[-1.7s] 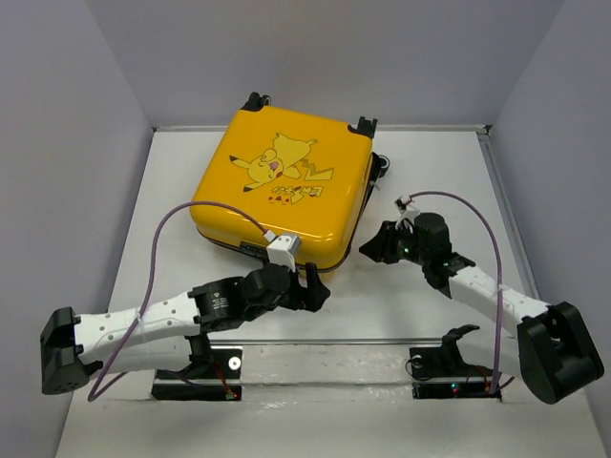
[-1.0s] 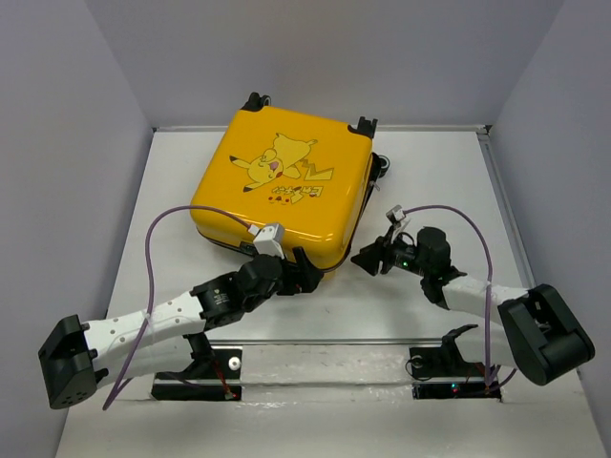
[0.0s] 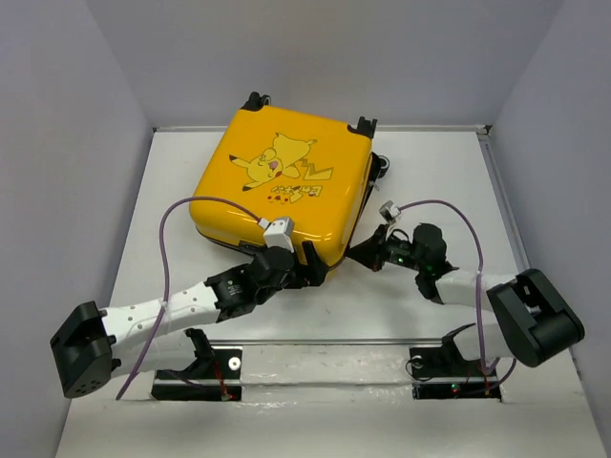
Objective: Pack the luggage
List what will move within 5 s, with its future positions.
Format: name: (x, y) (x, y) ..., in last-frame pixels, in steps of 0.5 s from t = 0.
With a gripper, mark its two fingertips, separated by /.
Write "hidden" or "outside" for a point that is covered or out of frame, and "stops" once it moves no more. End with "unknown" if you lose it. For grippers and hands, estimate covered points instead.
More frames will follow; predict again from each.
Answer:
yellow Pikachu suitcase: (284, 185) (290, 178) (291, 176) (290, 176) (290, 176) (317, 174) (335, 173) (334, 173) (332, 174) (329, 181) (327, 186)
robot's left gripper: (299, 265)/(327, 264) (309, 255)/(338, 257) (310, 246)/(341, 248) (198, 147)/(228, 135) (196, 181)/(220, 166) (228, 188)/(249, 175) (241, 206)/(263, 194) (237, 176)/(259, 163) (256, 186)/(277, 174) (264, 211)/(291, 200) (255, 148)/(289, 141)
robot's right gripper: (344, 252)/(344, 252) (333, 272)/(333, 272) (311, 264)/(311, 264) (323, 269)/(323, 269) (321, 270)/(321, 270) (279, 267)/(279, 267) (288, 275)/(297, 269) (405, 158)/(433, 166) (377, 154)/(397, 158) (372, 151)/(393, 152) (363, 152)/(385, 150)

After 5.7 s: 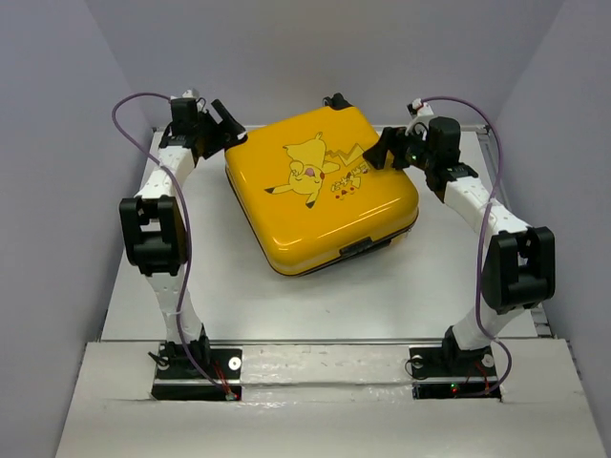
robot's left gripper: (223, 145)/(244, 129) (234, 134)/(248, 117) (232, 127)/(238, 116) (224, 90)/(230, 77) (224, 116)/(230, 103) (223, 134)/(230, 122) (224, 124)/(231, 113) (231, 131)/(245, 112) (195, 110)/(217, 91) (221, 221)/(243, 209) (224, 251)/(244, 237)
robot's right gripper: (362, 156)/(384, 152) (362, 157)/(384, 153) (362, 160)/(383, 156) (361, 148)/(381, 149) (361, 151)/(381, 151) (357, 154)/(378, 153) (358, 156)/(380, 155) (364, 155)/(387, 151) (395, 202)/(395, 202) (402, 243)/(409, 244) (396, 249)/(404, 250)

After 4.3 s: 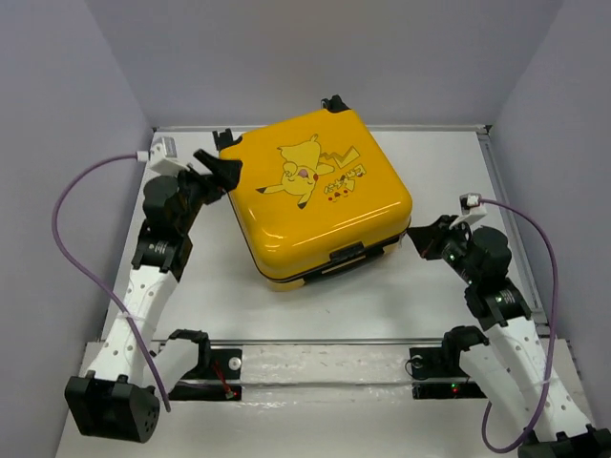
robot's left gripper: (216, 175)/(240, 163) (222, 239)/(241, 225) (227, 255)/(246, 240) (232, 245)/(251, 230) (234, 243)/(254, 231) (233, 239)/(255, 229) (240, 240)/(263, 234) (241, 241)/(265, 236) (252, 246)/(276, 243) (279, 261)/(303, 262) (278, 259)/(302, 259)
robot's right gripper: (406, 228)/(407, 228) (399, 248)/(407, 250) (393, 244)/(400, 245) (396, 233)/(403, 234) (403, 227)/(410, 228) (405, 225)/(413, 226) (403, 226)/(410, 226) (405, 219)/(411, 218) (403, 221)/(403, 221) (375, 241)/(375, 241) (414, 219)/(422, 222)

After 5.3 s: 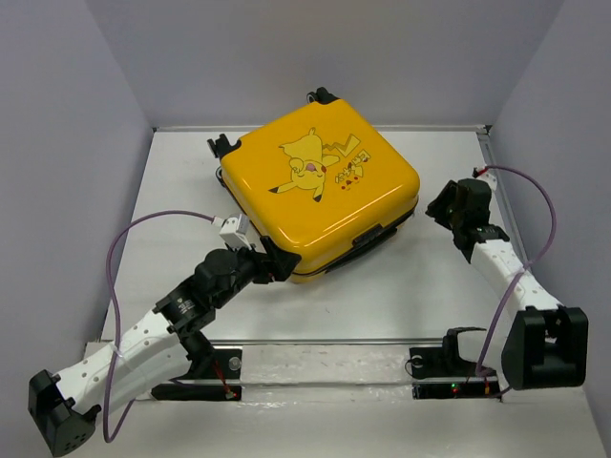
yellow Pikachu suitcase: (317, 187) (303, 185) (292, 183) (291, 182) (291, 182) (292, 182) (295, 179) (300, 177) (306, 176) stops
robot's left gripper: (274, 255)/(298, 255) (266, 253)/(292, 253) (244, 251)/(273, 247) (242, 249)/(272, 245) (240, 250)/(270, 244) (241, 250)/(271, 244) (250, 245)/(280, 241) (264, 236)/(295, 233) (268, 227)/(298, 225) (251, 224)/(282, 219) (246, 235)/(277, 232)
robot's right gripper: (430, 204)/(442, 211) (404, 203)/(414, 208) (385, 219)/(390, 220) (377, 223)/(387, 221) (375, 220)/(384, 216) (376, 217)/(378, 217) (370, 228)/(371, 228) (294, 298)/(294, 298) (289, 292)/(289, 292) (361, 240)/(371, 238) (356, 233)/(365, 230)

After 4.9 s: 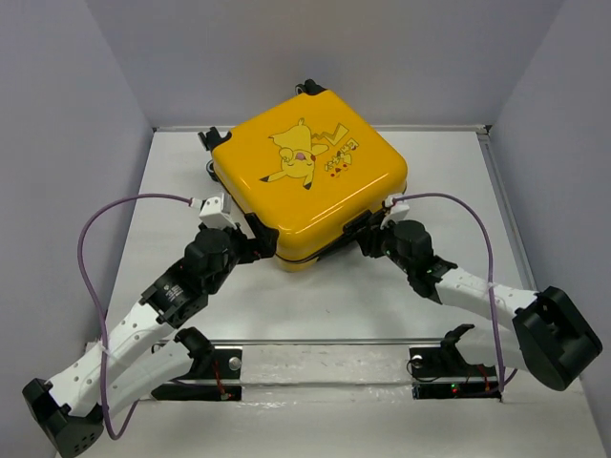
yellow Pikachu suitcase: (306, 176) (305, 176) (295, 177) (295, 177) (295, 176) (297, 176) (298, 176) (301, 175) (304, 173) (321, 176) (326, 175)
robot's left gripper: (246, 234)/(276, 230) (255, 241)/(284, 239) (259, 242)/(287, 239) (259, 242)/(288, 239) (259, 242)/(287, 239) (259, 242)/(287, 239) (261, 242)/(289, 239) (271, 237)/(301, 236) (267, 232)/(299, 232) (303, 235)/(334, 235) (302, 234)/(334, 235)
robot's right gripper: (356, 233)/(366, 230) (353, 232)/(363, 228) (347, 222)/(347, 222) (354, 227)/(360, 224) (344, 237)/(353, 232) (339, 232)/(347, 227) (341, 234)/(341, 234) (298, 262)/(298, 262) (293, 267)/(293, 267) (316, 275)/(316, 275) (315, 274)/(315, 274)

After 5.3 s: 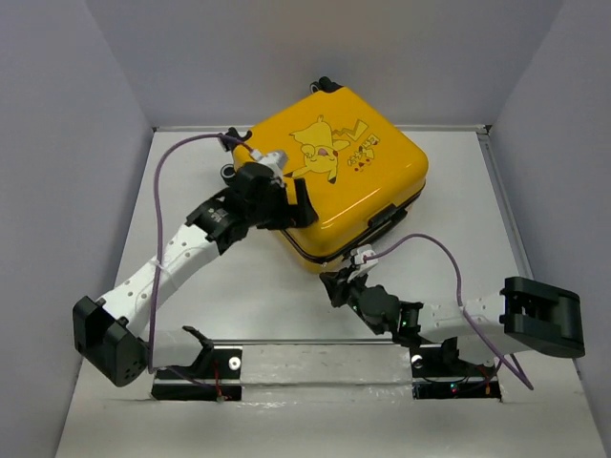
yellow Pikachu suitcase: (326, 175) (326, 197) (326, 198) (326, 198) (327, 198) (323, 200) (308, 205) (289, 191) (296, 192) (290, 198) (286, 194)
robot's left gripper: (287, 217)/(317, 216) (213, 144)/(236, 128) (222, 153)/(242, 135) (237, 150)/(254, 131) (233, 156)/(247, 138) (234, 154)/(242, 142) (208, 176)/(216, 164) (185, 213)/(191, 198) (188, 199)/(193, 183) (179, 204)/(184, 189) (171, 192)/(179, 176)
robot's right gripper: (317, 277)/(317, 277) (310, 306)/(310, 306) (311, 307)/(311, 307) (310, 307)/(310, 307) (312, 307)/(312, 307) (313, 307)/(313, 307) (322, 301)/(322, 301) (363, 254)/(363, 254) (354, 276)/(354, 276) (326, 297)/(326, 297) (340, 275)/(340, 275)

